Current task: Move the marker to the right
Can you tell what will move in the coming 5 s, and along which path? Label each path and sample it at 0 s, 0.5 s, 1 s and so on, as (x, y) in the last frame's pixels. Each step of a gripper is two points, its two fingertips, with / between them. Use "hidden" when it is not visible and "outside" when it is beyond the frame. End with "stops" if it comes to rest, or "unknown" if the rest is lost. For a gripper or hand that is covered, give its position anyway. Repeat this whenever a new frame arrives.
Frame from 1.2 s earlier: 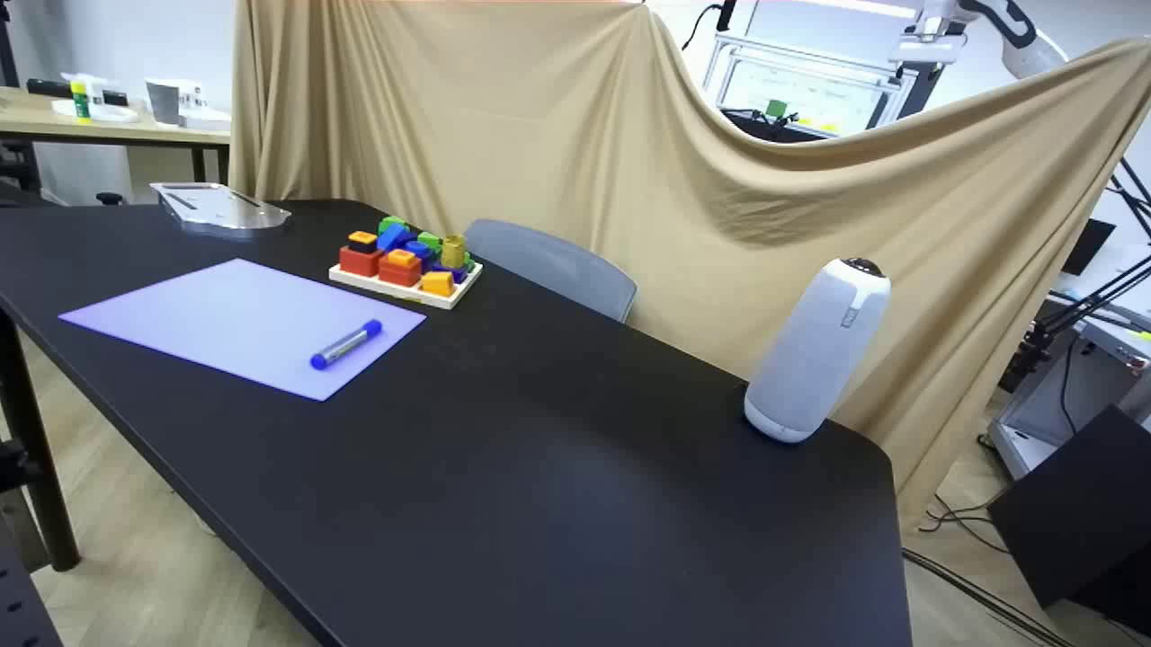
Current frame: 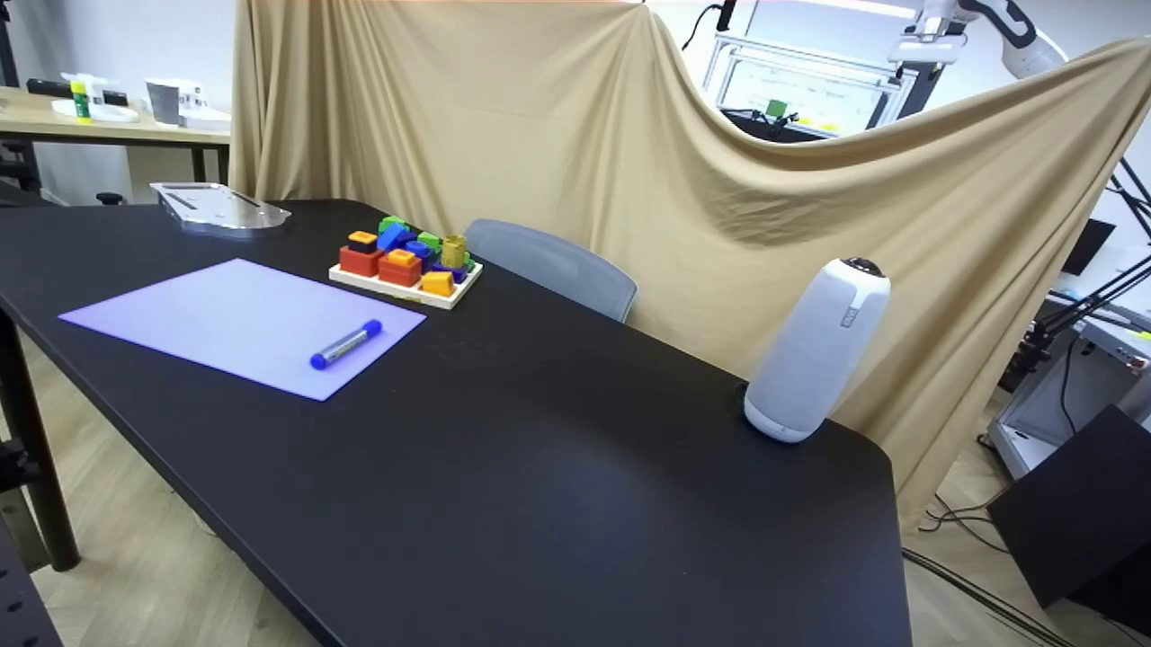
black two-finger gripper: outside (463, 45)/(543, 69) (398, 91)/(479, 119) (370, 118)/(451, 144) (339, 170)/(419, 195) (311, 234)/(390, 255) (306, 271)/(382, 292) (312, 292)/(382, 313) (322, 304)/(392, 322) (323, 317)/(387, 335) (335, 330)/(365, 340)

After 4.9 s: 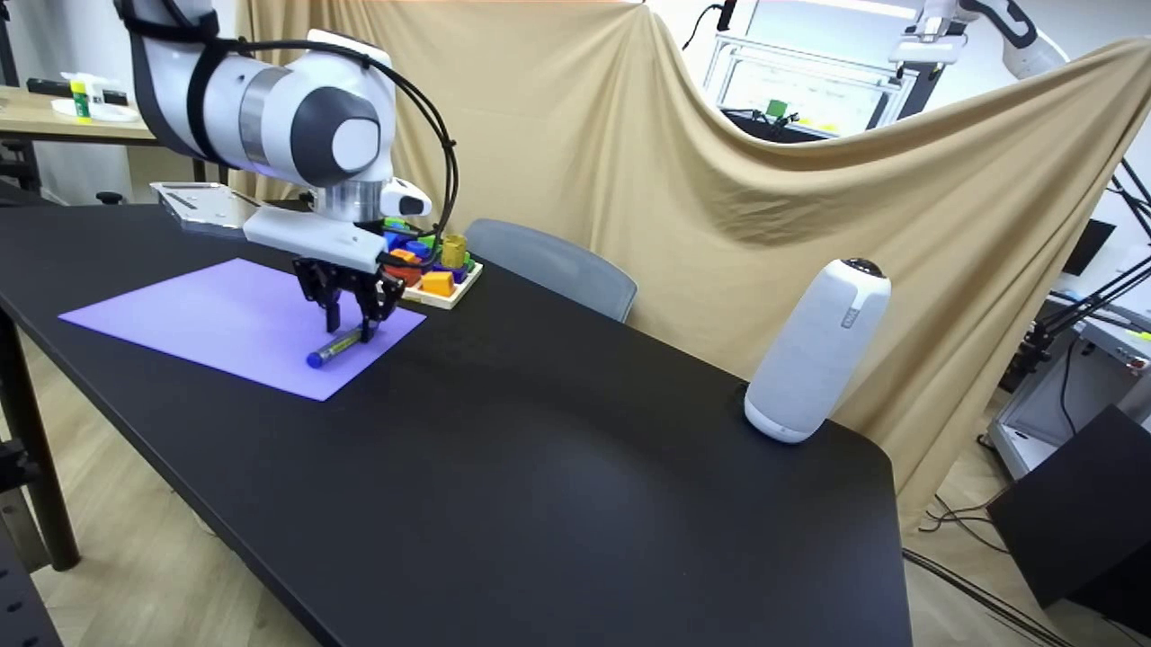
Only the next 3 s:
blue-capped marker: (342, 343) (344, 335) (383, 313) (431, 341) (440, 378) (436, 397) (444, 401)
black two-finger gripper: (333, 331)/(365, 341) (350, 326)/(364, 331) (390, 302)/(405, 307) (442, 330)/(456, 337) (455, 365)/(469, 374) (438, 362)/(469, 387) (432, 315)/(489, 343)

